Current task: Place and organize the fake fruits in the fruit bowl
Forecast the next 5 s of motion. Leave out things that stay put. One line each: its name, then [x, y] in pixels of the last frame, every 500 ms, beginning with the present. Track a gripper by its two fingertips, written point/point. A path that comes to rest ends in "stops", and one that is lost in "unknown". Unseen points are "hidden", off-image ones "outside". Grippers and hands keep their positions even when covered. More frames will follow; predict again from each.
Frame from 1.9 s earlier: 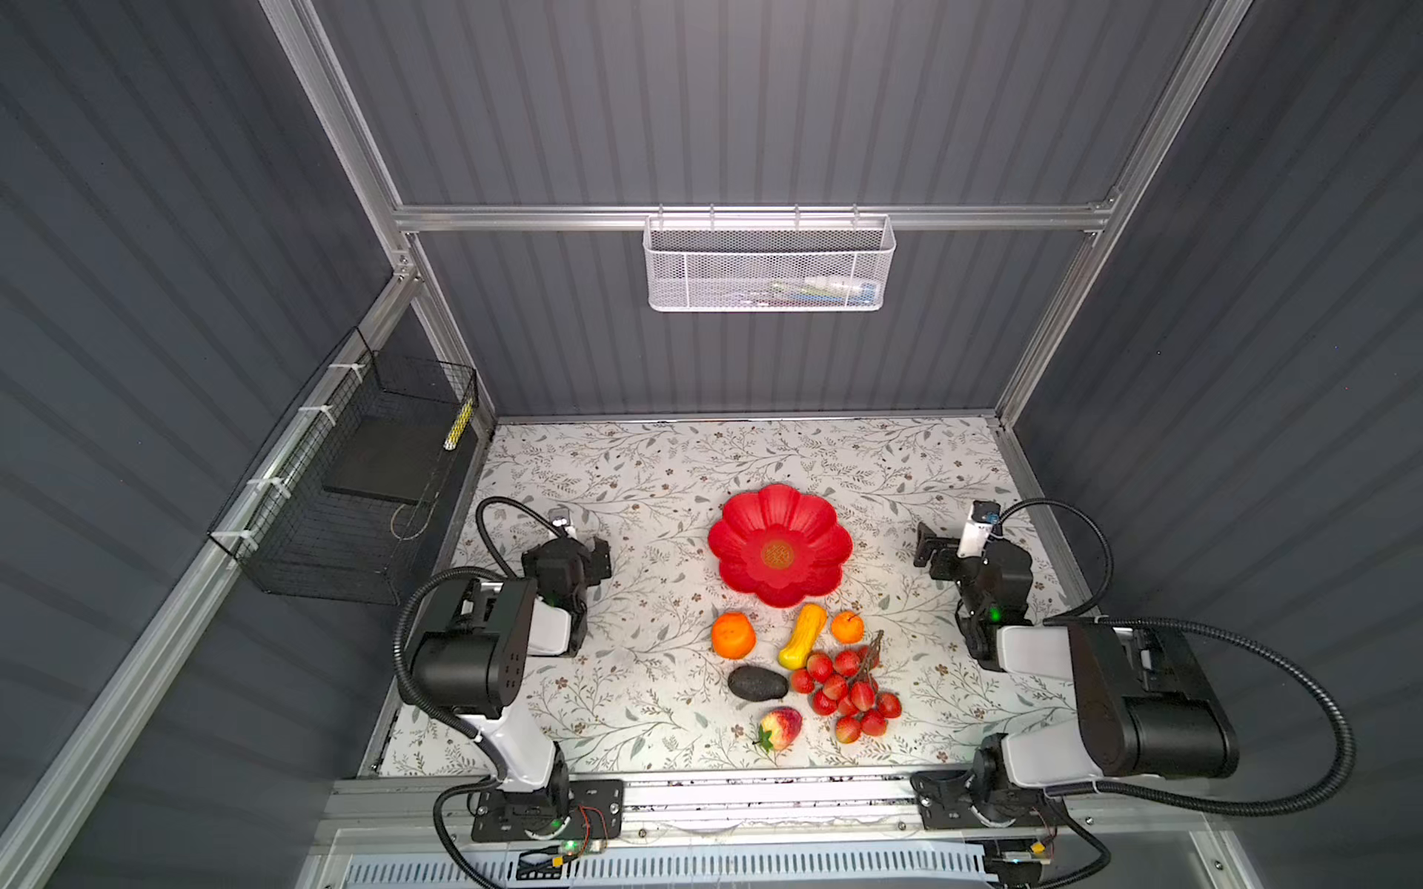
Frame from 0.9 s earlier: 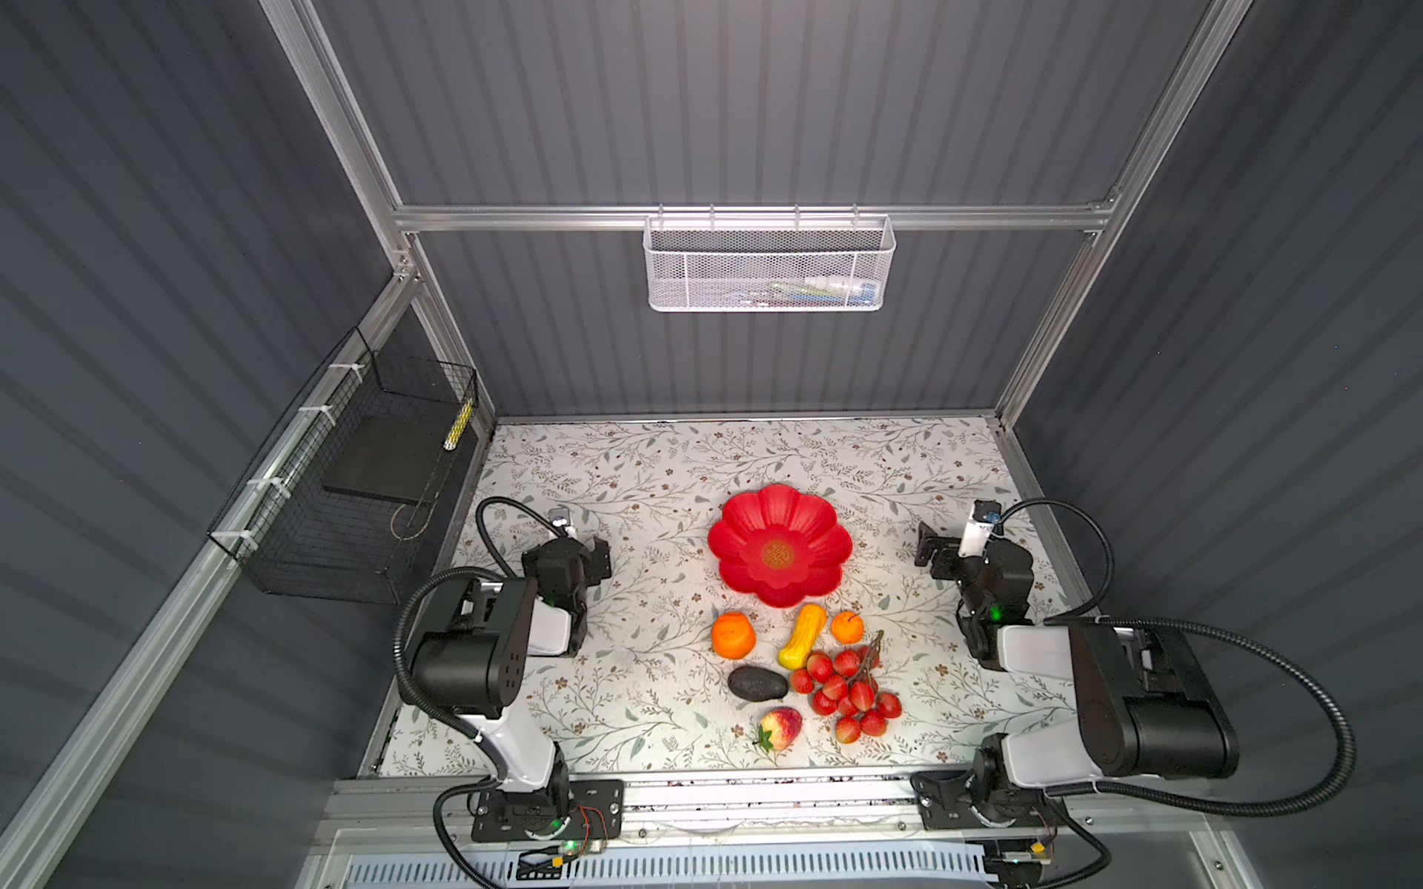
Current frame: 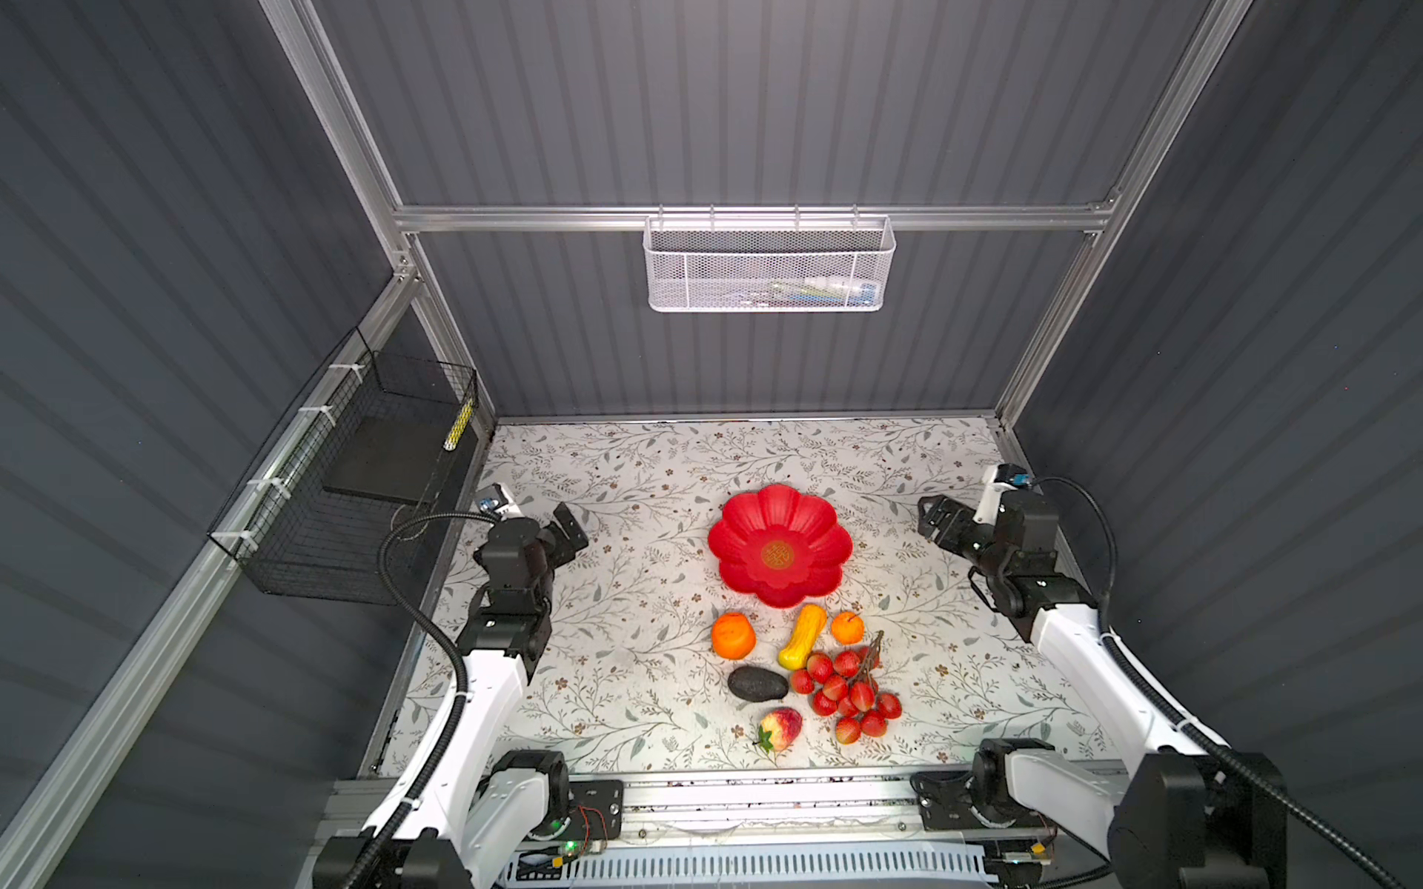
small orange tangerine: [847, 627] [847, 627] [845, 629] [851, 635] [852, 638] [857, 634] [860, 620] hidden hidden [800, 549] [800, 549]
robot's left gripper: [508, 532]/[564, 506] [519, 549]/[572, 521] [521, 549]/[573, 521] [521, 549]/[573, 520] [522, 549]/[573, 520] [522, 549]/[573, 520] [519, 549]/[571, 519] [536, 562]/[588, 536] [552, 576]/[601, 551] [610, 575]/[656, 559] [701, 600]/[754, 608]
robot's right gripper: [921, 498]/[963, 514] [850, 591]/[886, 596] [835, 615]/[868, 617] [839, 612]/[855, 613] [834, 615]/[867, 616] [836, 635]/[864, 635] [846, 598]/[869, 597] [799, 535]/[821, 530] [779, 545]/[802, 535] [777, 519]/[822, 507] [810, 493]/[860, 493]

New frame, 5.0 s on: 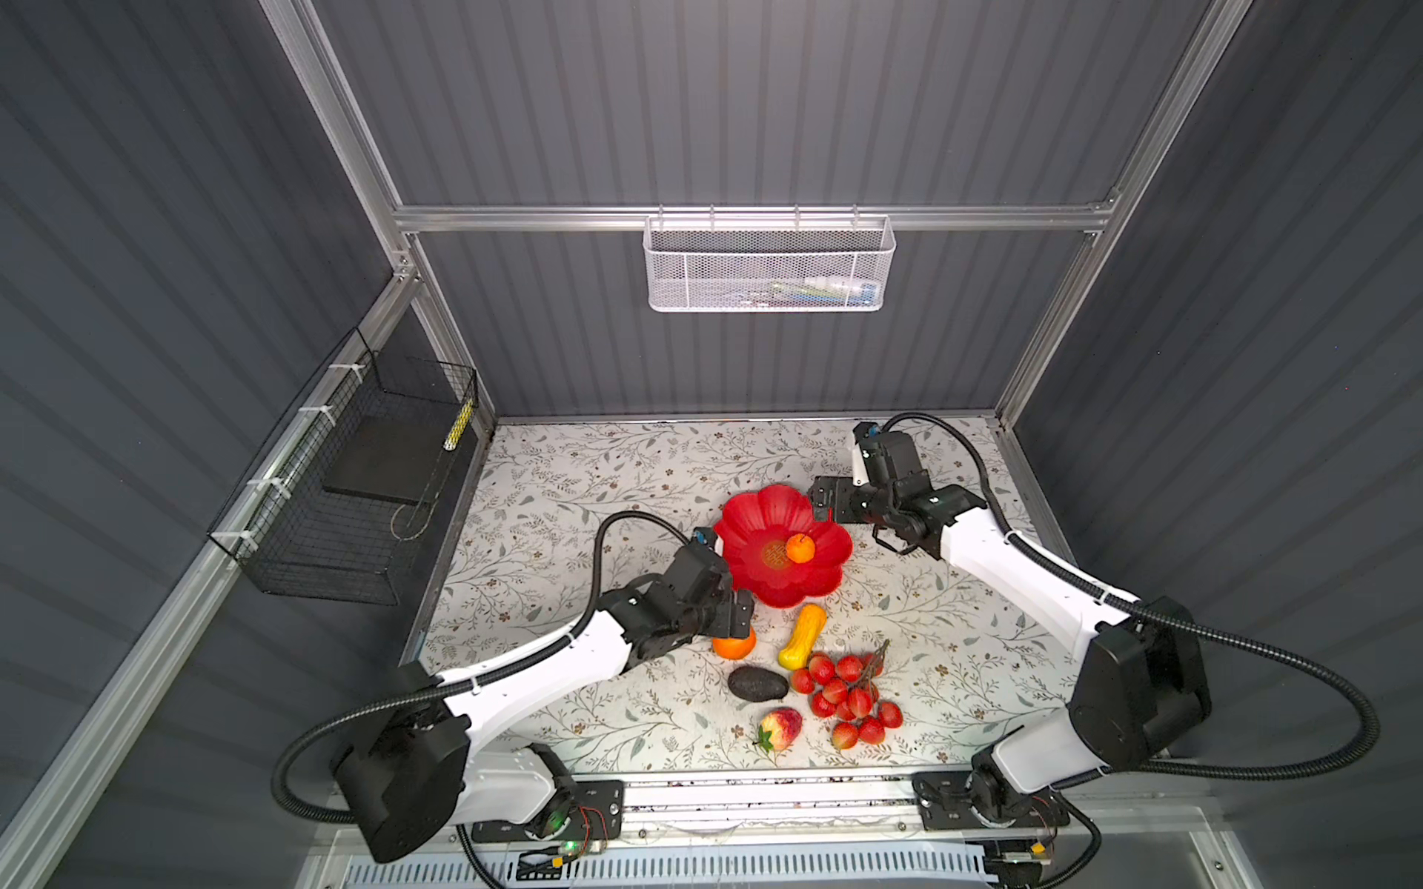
large orange: [732, 636] hidden hidden hidden hidden [756, 549] [756, 549] [756, 549] [754, 546] stops
long yellow squash: [803, 636] [803, 636] [803, 636] [803, 636] [803, 636] [803, 636] [803, 636] [803, 637] [803, 633] [786, 636] [771, 620]
robot's left gripper: [698, 599]/[751, 605] [708, 628]/[753, 640] [694, 621]/[729, 630] [721, 543]/[755, 554] [743, 539]/[777, 551] [730, 520]/[780, 535] [624, 530]/[687, 525] [570, 563]/[633, 542] stops
robot's right gripper: [809, 492]/[859, 491] [816, 491]/[865, 493] [815, 491]/[864, 494] [821, 492]/[869, 495] [844, 511]/[894, 515] [827, 558]/[871, 559] [797, 614]/[837, 613] [791, 624]/[826, 624] [790, 616]/[809, 617] [775, 619]/[791, 620] [759, 635]/[774, 633]

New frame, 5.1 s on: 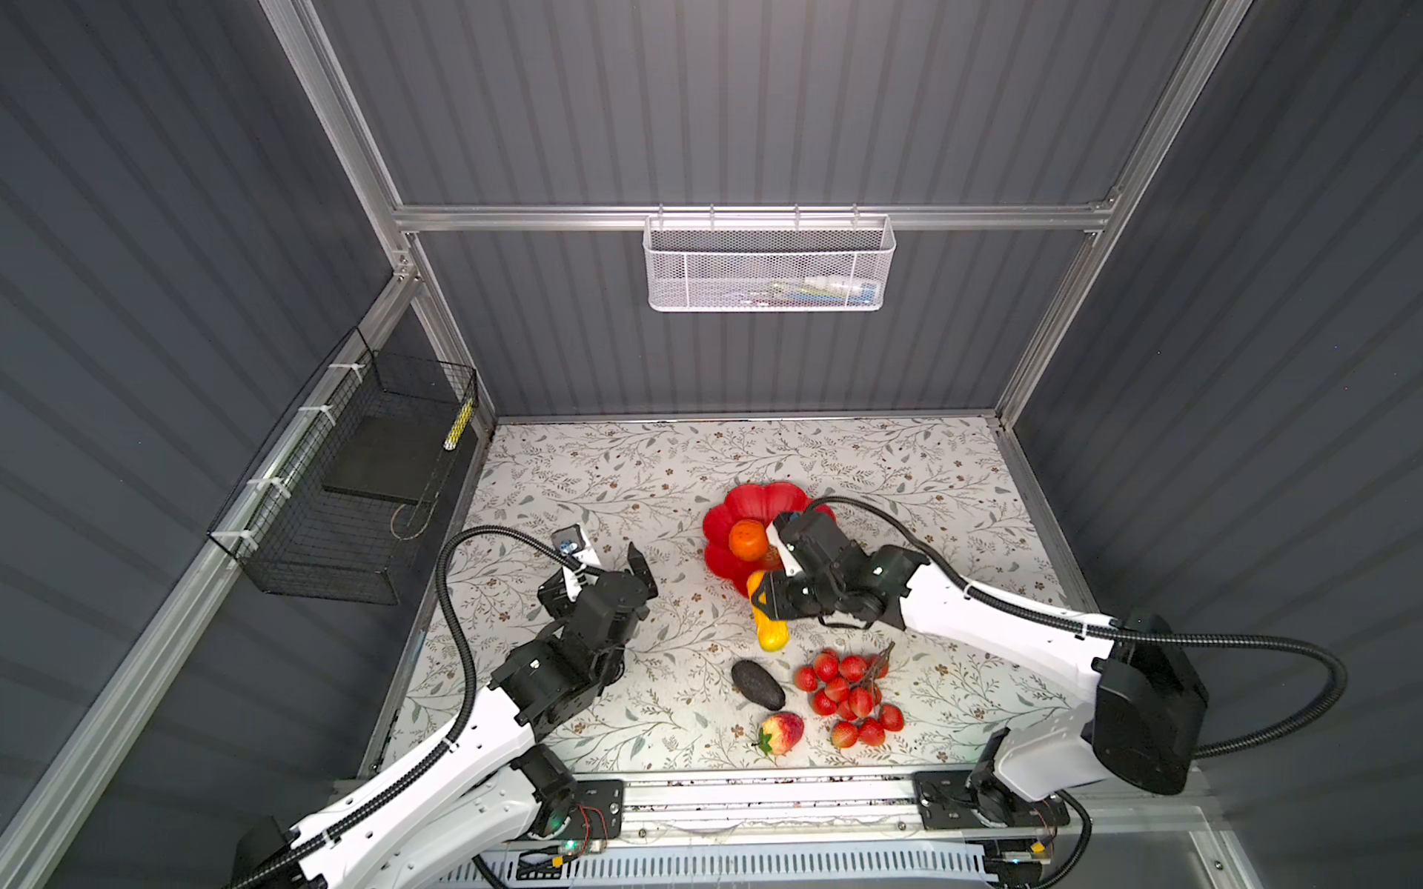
long yellow squash: [767, 613] [774, 547] [778, 549] [778, 551] [778, 551] [778, 551] [778, 551] [778, 551] [778, 551] [778, 551] [786, 541]
dark avocado: [758, 685] [758, 685] [758, 685] [758, 685] [758, 685] hidden [760, 689] [748, 662] [739, 615] [747, 576] [761, 568]
robot's left gripper: [570, 568]/[633, 547] [568, 570]/[631, 550] [578, 573]/[640, 553] [629, 581]/[686, 571] [706, 656]/[761, 660] [729, 687]/[783, 695] [734, 676]/[776, 680] [737, 656]/[763, 657] [716, 554]/[741, 553] [732, 556]/[756, 557] [718, 540]/[768, 539]
robot's right gripper: [755, 599]/[770, 597] [764, 531]/[779, 531] [765, 533]/[785, 533] [770, 491]/[810, 492] [812, 485]/[861, 488] [820, 488]/[869, 492] [826, 489]/[876, 494] [827, 489]/[877, 494] [828, 487]/[878, 492] [837, 493]/[888, 497] [836, 525]/[884, 520]

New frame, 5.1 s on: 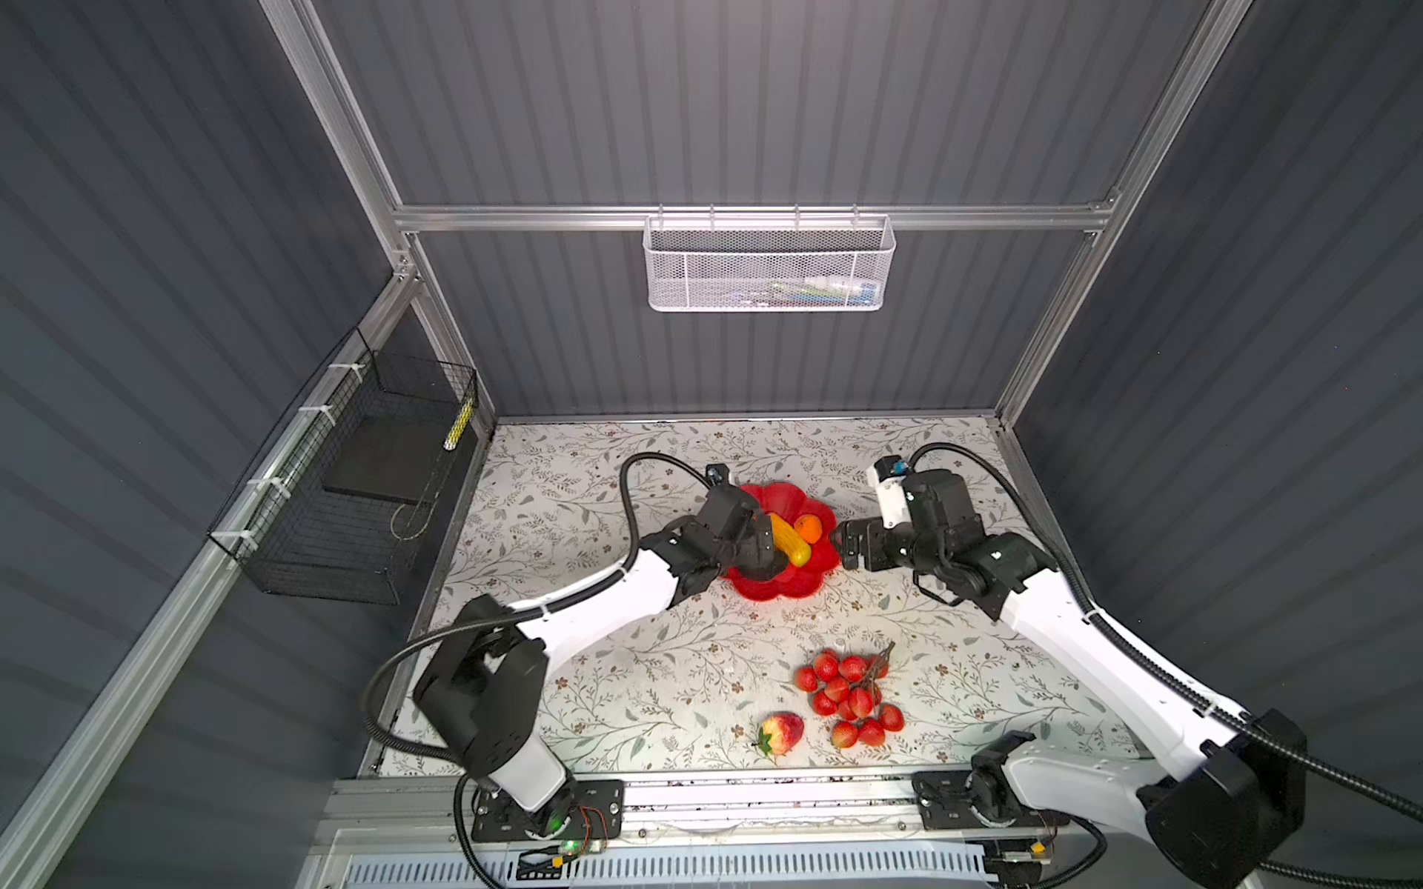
strawberry with green leaves: [778, 733] [778, 733] hidden hidden hidden hidden [799, 572] stops
robot's left gripper: [711, 530]/[765, 527] [577, 551]/[635, 530] [551, 577]/[610, 551] [541, 585]/[600, 557] [539, 588]/[597, 558] [535, 593]/[594, 563] [561, 575]/[621, 553] [698, 548]/[745, 555] [850, 615]/[891, 648] [877, 635]/[898, 653] [882, 632]/[886, 634]
robot's right gripper: [829, 536]/[877, 526] [765, 710]/[797, 663] [771, 763]/[797, 710] [762, 740]/[775, 714] [784, 557]/[806, 546] [774, 557]/[796, 548] [768, 551]/[808, 536] [864, 500]/[913, 509] [913, 513]/[950, 540] [923, 513]/[958, 541] [925, 511]/[959, 539]

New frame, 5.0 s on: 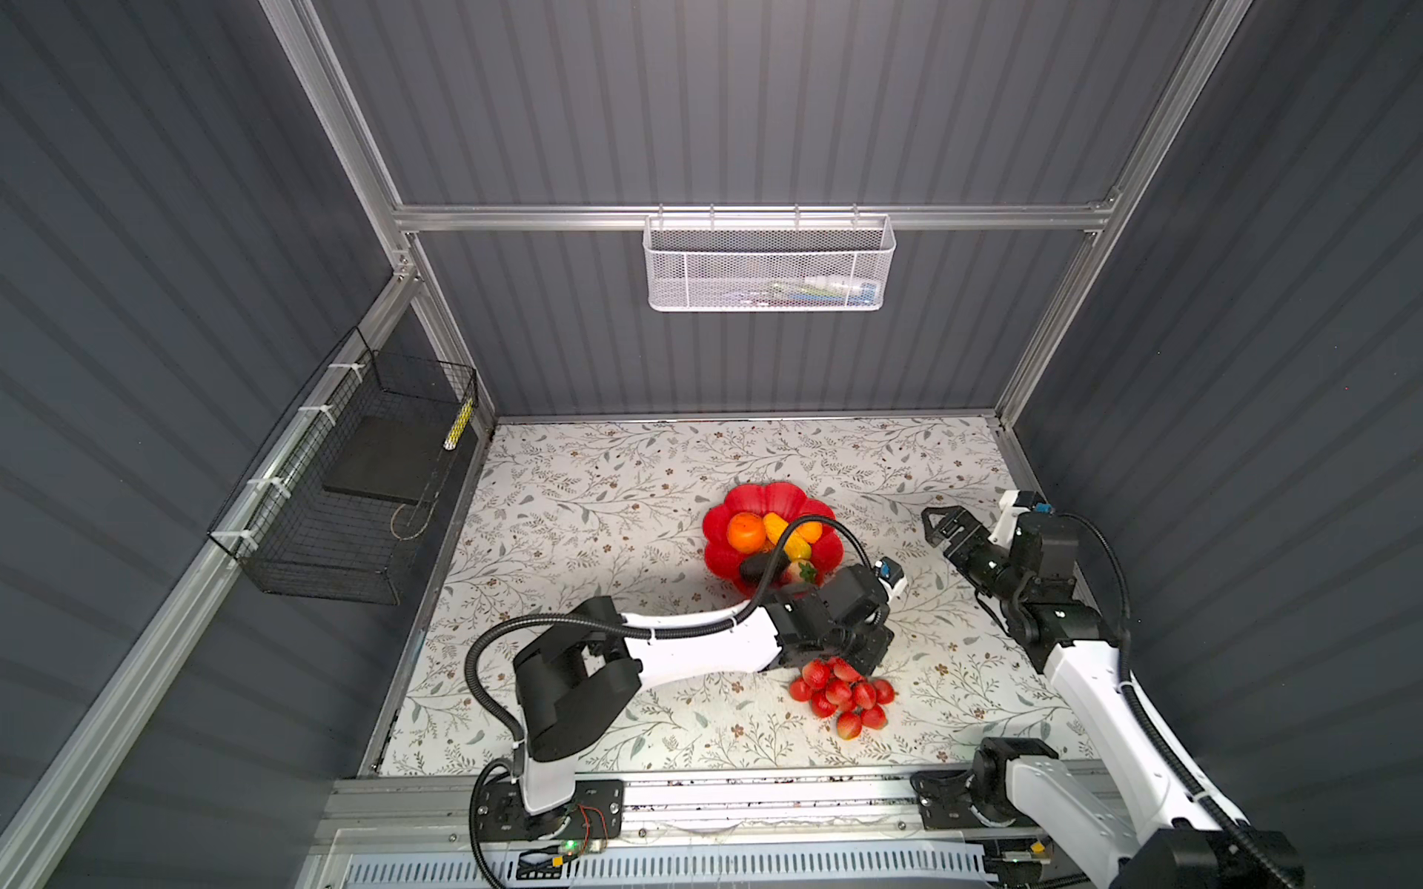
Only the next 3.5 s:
bunch of red lychees: [843, 691] [790, 580] [763, 554] stops
robot's left gripper: [882, 635]/[885, 638] [832, 526]/[835, 528] [790, 493]/[793, 494] [787, 500]/[791, 501] [756, 468]/[803, 477] [621, 468]/[684, 475] [543, 559]/[599, 555] [533, 548]/[586, 538]
robot's right gripper: [925, 511]/[959, 540] [927, 509]/[960, 537] [927, 510]/[961, 539] [926, 512]/[959, 542] [925, 509]/[959, 539] [913, 516]/[960, 534] [933, 536]/[989, 546] [937, 523]/[991, 531]

